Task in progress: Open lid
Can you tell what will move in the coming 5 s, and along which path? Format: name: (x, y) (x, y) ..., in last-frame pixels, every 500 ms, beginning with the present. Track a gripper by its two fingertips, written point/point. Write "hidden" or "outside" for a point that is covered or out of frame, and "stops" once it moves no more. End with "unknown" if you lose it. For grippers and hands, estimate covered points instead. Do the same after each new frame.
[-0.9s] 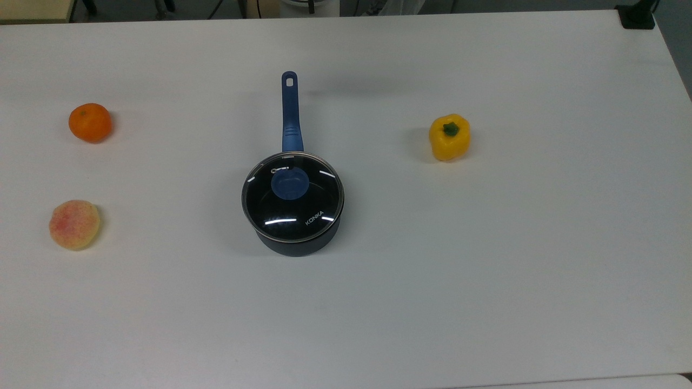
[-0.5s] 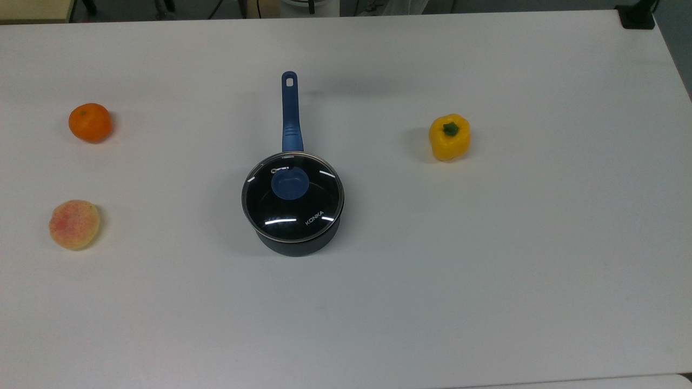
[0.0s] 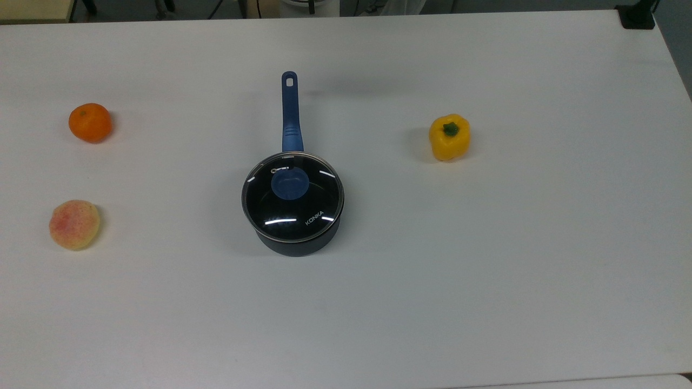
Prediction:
gripper: (248, 12)/(309, 10) (248, 12)/(309, 10) (248, 13)/(309, 11) (236, 50)/(297, 48) (237, 107)/(297, 105) (253, 150)/(310, 146) (265, 175)/(320, 174) (266, 184)/(320, 183) (269, 187)/(308, 187) (272, 188)/(308, 187) (274, 184)/(311, 184)

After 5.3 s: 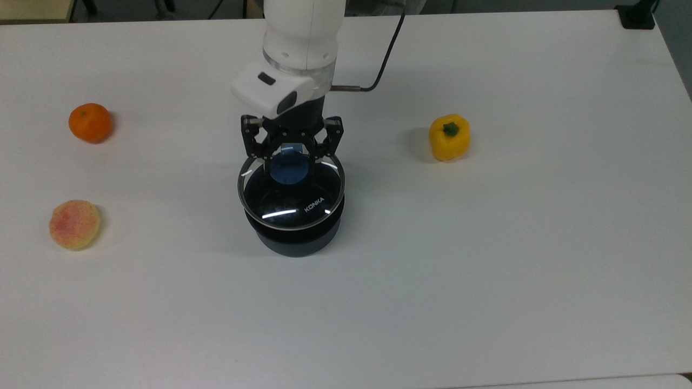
glass lid with blue knob: (291, 186) (285, 139) (281, 68) (283, 35) (281, 23) (275, 31) (284, 73) (290, 87) stops
gripper: (269, 172)/(307, 172) (262, 123)/(302, 124) (260, 54)/(298, 54) (265, 23)/(300, 20) (268, 17)/(299, 10) (259, 29)/(288, 21) (270, 68)/(298, 63) (278, 79)/(306, 76) (271, 70)/(313, 66) (290, 40)/(336, 37) outside

